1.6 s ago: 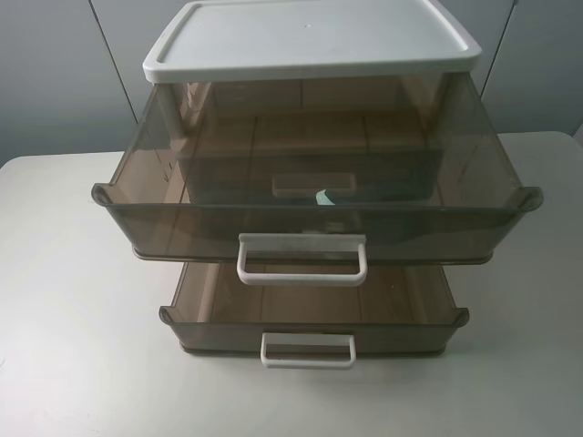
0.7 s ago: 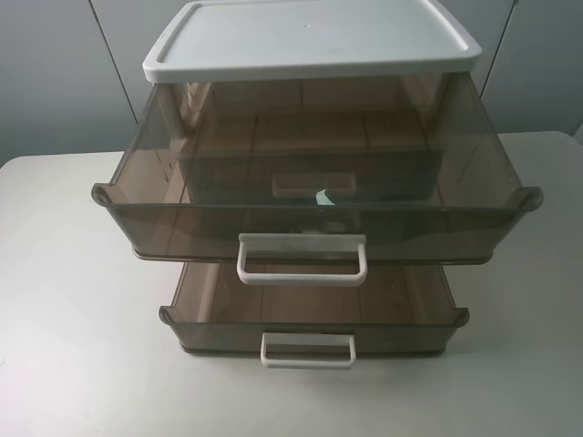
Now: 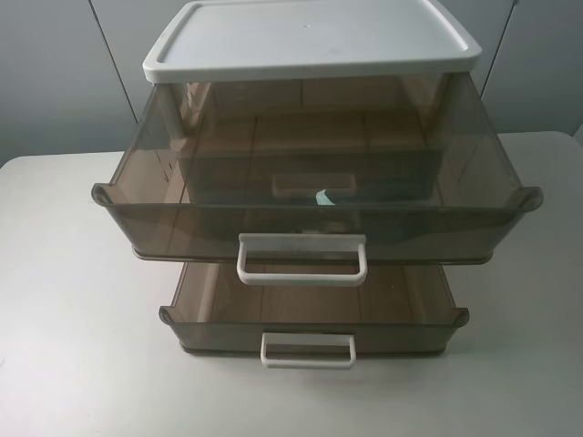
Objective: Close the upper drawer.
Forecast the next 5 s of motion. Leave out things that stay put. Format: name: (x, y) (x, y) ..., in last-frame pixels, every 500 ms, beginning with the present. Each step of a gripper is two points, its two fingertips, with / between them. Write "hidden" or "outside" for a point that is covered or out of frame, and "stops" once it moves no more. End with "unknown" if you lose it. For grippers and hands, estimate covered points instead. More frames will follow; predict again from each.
translucent brown drawer with white handle: (314, 168) (314, 168) (314, 168) (314, 168) (314, 168) (314, 168) (314, 168) (314, 168) (314, 158) (313, 145) (313, 134)
black robot gripper: outside outside (579, 0)/(539, 64) (426, 114)/(388, 245) (311, 226)/(286, 385) (298, 252)/(278, 399) (301, 259)/(289, 401) (301, 262)/(296, 396) (308, 239)/(303, 362) (309, 214)/(304, 331) (304, 195)/(298, 309)

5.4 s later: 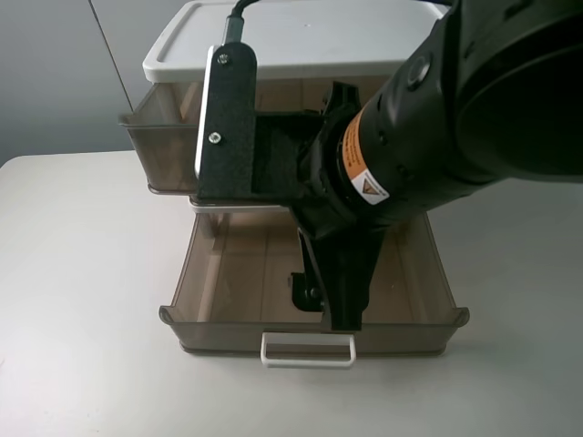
translucent brown drawer with white handle: (312, 119) (312, 113) (312, 106) (311, 98) (311, 94) stops
black robot gripper: (299, 172)/(291, 282) (304, 149)/(298, 254) (307, 131)/(301, 233) (310, 118)/(302, 217) (306, 107)/(296, 202) (302, 105)/(292, 197) (296, 104)/(287, 196) (292, 98)/(281, 193) (312, 65)/(274, 176) (460, 62)/(407, 188) outside

